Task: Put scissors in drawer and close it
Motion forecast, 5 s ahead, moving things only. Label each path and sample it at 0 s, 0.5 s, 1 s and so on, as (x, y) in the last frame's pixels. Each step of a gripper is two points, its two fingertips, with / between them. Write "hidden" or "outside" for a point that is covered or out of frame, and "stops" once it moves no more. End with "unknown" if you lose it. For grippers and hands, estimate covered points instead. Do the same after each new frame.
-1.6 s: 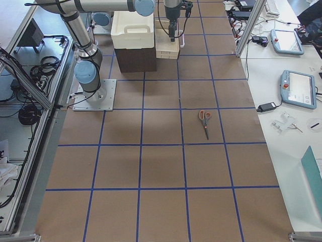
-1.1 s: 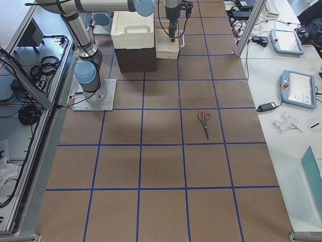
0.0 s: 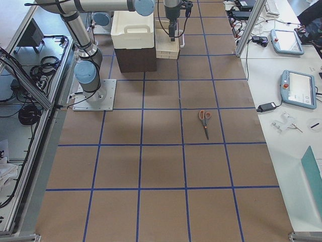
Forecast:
robot's right gripper: (175, 31)/(173, 41) (175, 31)/(174, 41) (177, 37)/(178, 47) (178, 50)/(185, 60) (185, 71)/(197, 79) (187, 93)/(202, 98) (187, 108)/(202, 112) (192, 118)/(207, 121) (196, 122)/(210, 123) (197, 125)/(211, 124) (198, 125)/(211, 124)

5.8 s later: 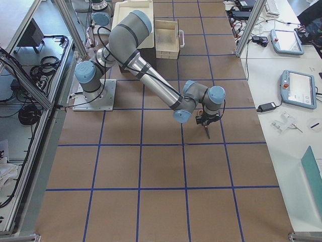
orange-handled scissors: (205, 120) (205, 105) (205, 90) (197, 60) (189, 45) (181, 38) (173, 31) (171, 33) (168, 35) (166, 37) (166, 39)
robot's right gripper: (202, 125)/(207, 124) (205, 119)/(209, 119) (203, 97)/(208, 96) (195, 63)/(200, 63) (183, 39)/(187, 39) (175, 34)/(179, 34) (171, 34)/(175, 34) (168, 35)/(172, 36) (165, 37)/(169, 37) (163, 39)/(167, 39) (163, 38)/(169, 39)

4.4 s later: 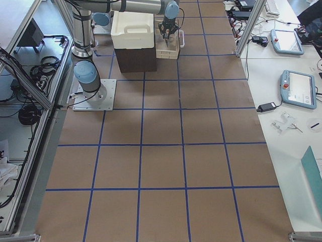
robot's left gripper: outside outside outside outside outside outside/(183, 4) (190, 14)/(190, 19) (194, 26)/(194, 32) (192, 35)/(191, 41) (189, 35)/(188, 42) (185, 35)/(184, 42)
robot's right gripper: (164, 38)/(168, 39) (163, 39)/(167, 39) (165, 33)/(177, 33) (180, 28)/(192, 31) (185, 35)/(193, 41) (187, 40)/(191, 48) (182, 40)/(183, 48) (180, 35)/(180, 45) stops

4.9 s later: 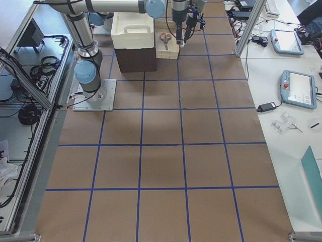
orange-handled scissors: (166, 40) (162, 39) (158, 39) (155, 39) hidden hidden hidden hidden hidden hidden hidden
wooden drawer with white handle: (168, 39) (164, 39) (161, 38) (157, 38) (154, 38) (151, 38) (149, 38) (147, 37) stops
robot's left gripper: (186, 36)/(184, 42) (182, 34)/(180, 40) (178, 32)/(177, 38) (174, 31)/(172, 37) (172, 30)/(170, 37) (169, 30)/(167, 36) (166, 29)/(164, 35) (164, 29)/(162, 36) (162, 29)/(160, 35) (162, 28)/(160, 34) (169, 25)/(168, 31)

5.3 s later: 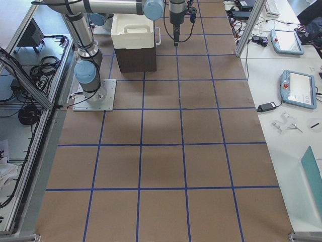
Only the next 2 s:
robot's left gripper: (175, 15)/(174, 22) outside/(176, 0) outside outside outside

